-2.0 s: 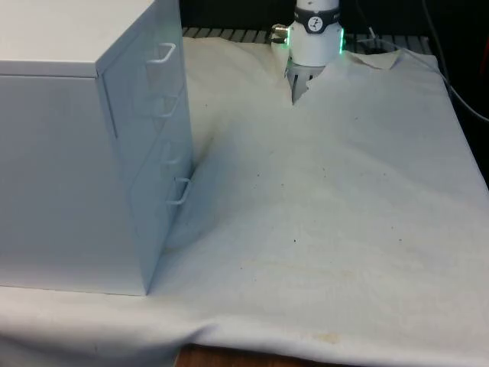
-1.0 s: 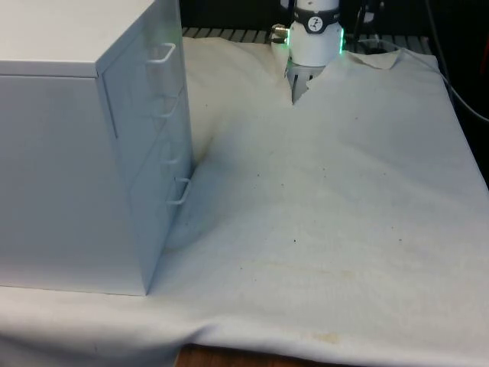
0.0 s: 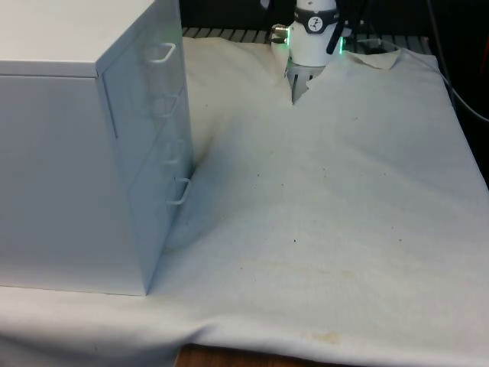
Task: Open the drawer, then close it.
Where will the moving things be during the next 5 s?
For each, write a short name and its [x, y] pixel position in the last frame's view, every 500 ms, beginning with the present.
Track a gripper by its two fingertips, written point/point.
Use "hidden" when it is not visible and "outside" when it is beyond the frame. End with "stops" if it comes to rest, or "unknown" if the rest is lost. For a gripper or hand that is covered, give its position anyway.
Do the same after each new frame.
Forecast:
black two-finger gripper: [265, 29]/[329, 53] [238, 24]/[303, 51] [208, 27]/[271, 61] [179, 33]/[241, 72] [152, 44]/[212, 85] [151, 44]/[212, 85] [151, 44]/[211, 85] [152, 45]/[212, 85] [159, 47]/[219, 87] stops

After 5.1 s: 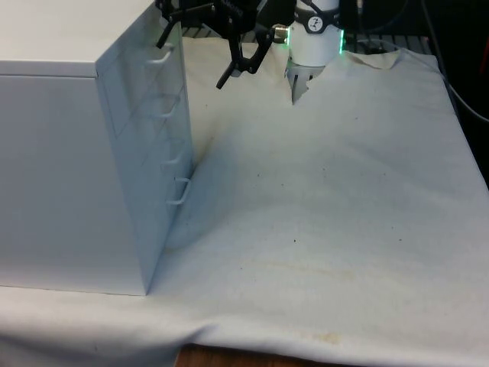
white metal drawer: [83, 61] [83, 61] [96, 60] [109, 59] [139, 62] [170, 66] [187, 71] [199, 76] [197, 90] stops
black two-finger gripper: [160, 47]/[219, 87] [163, 56]/[208, 86] [176, 54]/[203, 74] [189, 53]/[198, 61] [221, 56]/[230, 64] [253, 58]/[261, 67] [273, 64]/[282, 72] [289, 70]/[299, 78] [282, 52]/[323, 87] [298, 67]/[349, 109] [306, 83]/[351, 120]

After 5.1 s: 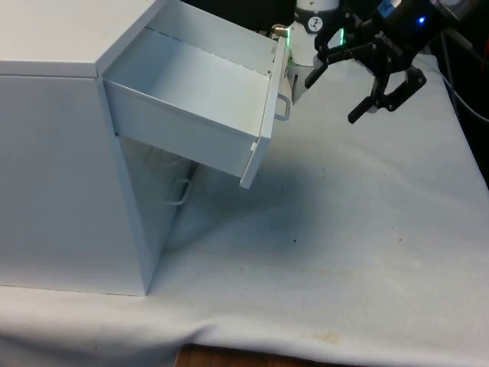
white metal drawer: [196, 93] [196, 93] [196, 93] [196, 93] [196, 92] [192, 86] [175, 80] [155, 73] [134, 66] [113, 64] [99, 63]
black two-finger gripper: [307, 86]/[351, 121] [304, 98]/[326, 116] [301, 108]/[306, 112] [292, 104]/[297, 108] [280, 95]/[285, 100] [273, 80]/[278, 85] [252, 67]/[257, 73] [228, 56]/[233, 62] [204, 44]/[209, 50] [180, 42]/[186, 47] [166, 41]/[171, 46]

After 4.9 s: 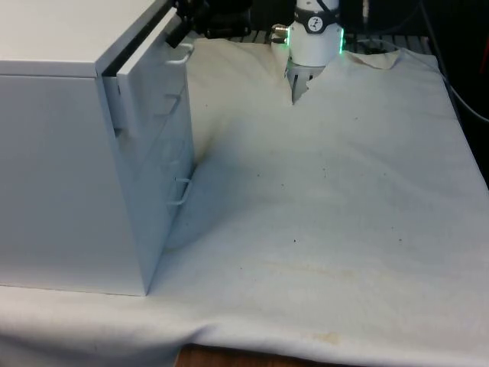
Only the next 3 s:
white metal drawer: [102, 63] [90, 62] stops
black two-finger gripper: [168, 41]/[173, 47] [155, 37]/[160, 44] [174, 45]/[180, 51] [194, 53]/[199, 58] [215, 63]/[221, 68] [236, 75]/[242, 78] [231, 71]/[263, 85]

